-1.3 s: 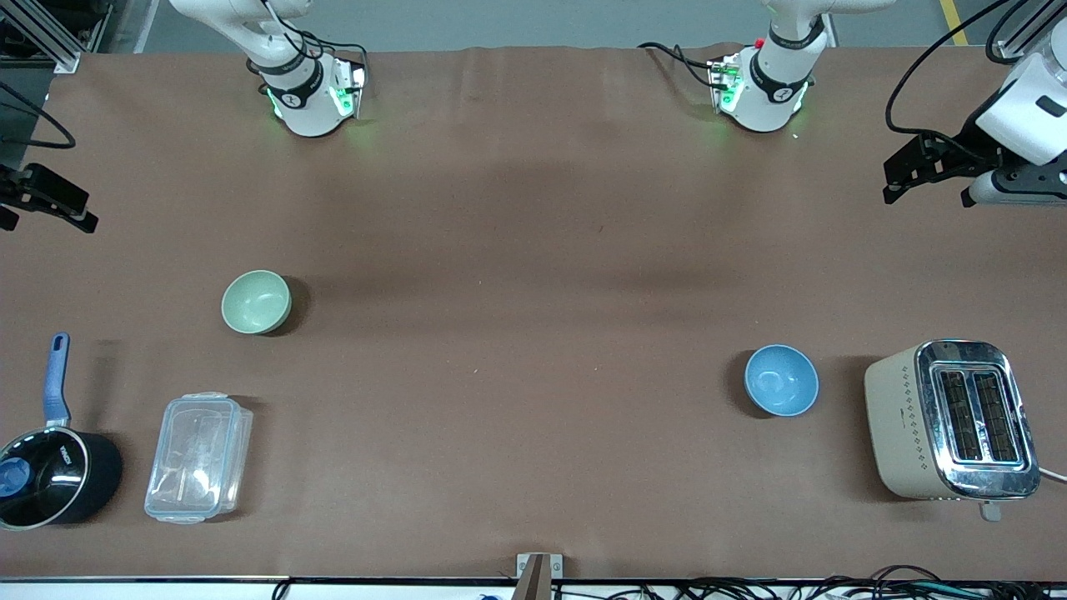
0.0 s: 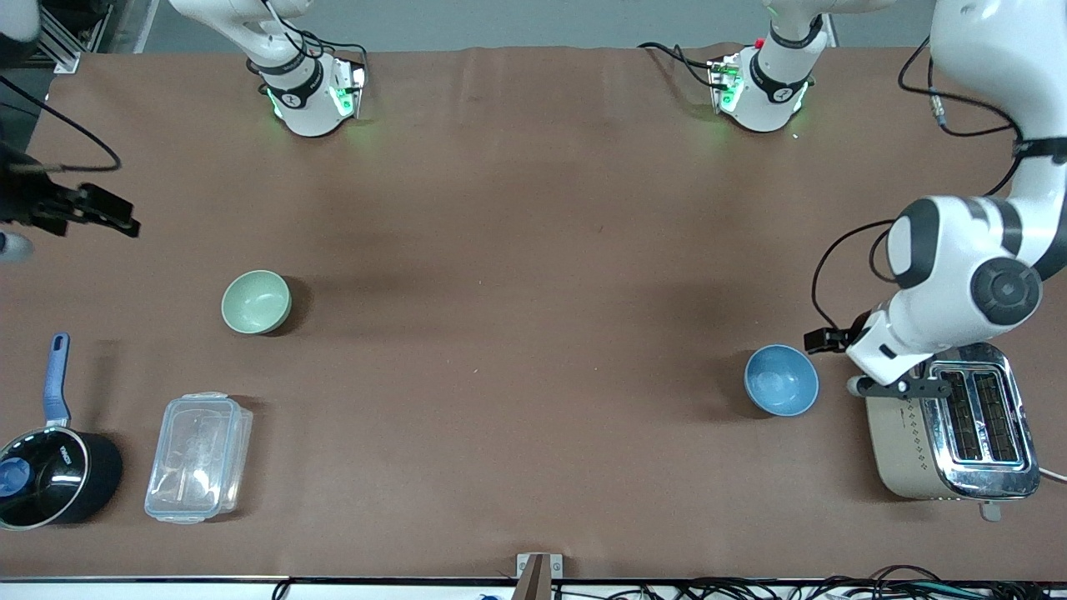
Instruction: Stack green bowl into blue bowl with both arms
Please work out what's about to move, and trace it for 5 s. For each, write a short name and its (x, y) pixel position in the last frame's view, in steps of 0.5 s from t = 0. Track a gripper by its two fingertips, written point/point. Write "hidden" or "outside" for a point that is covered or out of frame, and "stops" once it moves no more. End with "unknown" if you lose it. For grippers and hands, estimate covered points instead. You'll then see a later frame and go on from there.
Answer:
green bowl: (257, 302) (257, 302) (257, 302) (257, 302) (257, 302) (286, 298) (324, 293) (362, 289) (457, 288) (522, 293) (528, 309)
blue bowl: (780, 380) (780, 380) (777, 379) (709, 372) (583, 329) (545, 318) (535, 319) (526, 320) stops
robot's left gripper: (811, 351)/(863, 352) (793, 372)/(833, 372) (797, 377)/(811, 377) (749, 380)/(751, 380) (605, 326)/(607, 326) (551, 314)/(554, 314) (550, 330)/(571, 328) (668, 367)/(722, 355) (822, 326)/(885, 317) (889, 243)/(963, 241) (900, 194)/(972, 192)
robot's right gripper: (74, 232)/(139, 233) (160, 281)/(213, 280) (195, 294)/(241, 293) (213, 297)/(256, 297) (224, 297)/(247, 297) (227, 297)/(230, 297) (203, 290)/(205, 290) (321, 280)/(324, 281) (439, 263)/(441, 264) (491, 276)/(493, 277) (499, 295)/(501, 296)

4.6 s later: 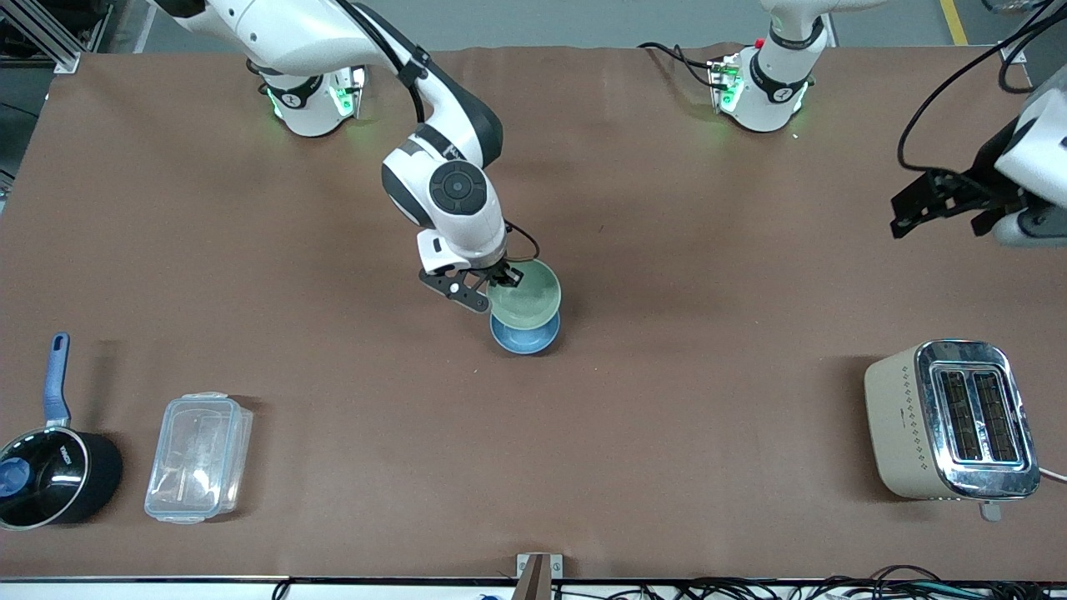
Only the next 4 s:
green bowl: (523, 295) (528, 310) stops
robot's left gripper: (896, 233)/(970, 231) (896, 192)/(968, 190) (888, 189)/(960, 188) (890, 190)/(962, 190) (891, 191)/(963, 190) stops
robot's right gripper: (492, 280)/(494, 281) (499, 296)/(501, 297) (497, 298)/(499, 299) (496, 298)/(500, 300) (500, 299)/(504, 301) (484, 304)/(507, 315) (345, 299)/(394, 322) (185, 262)/(246, 280) (27, 206)/(100, 218)

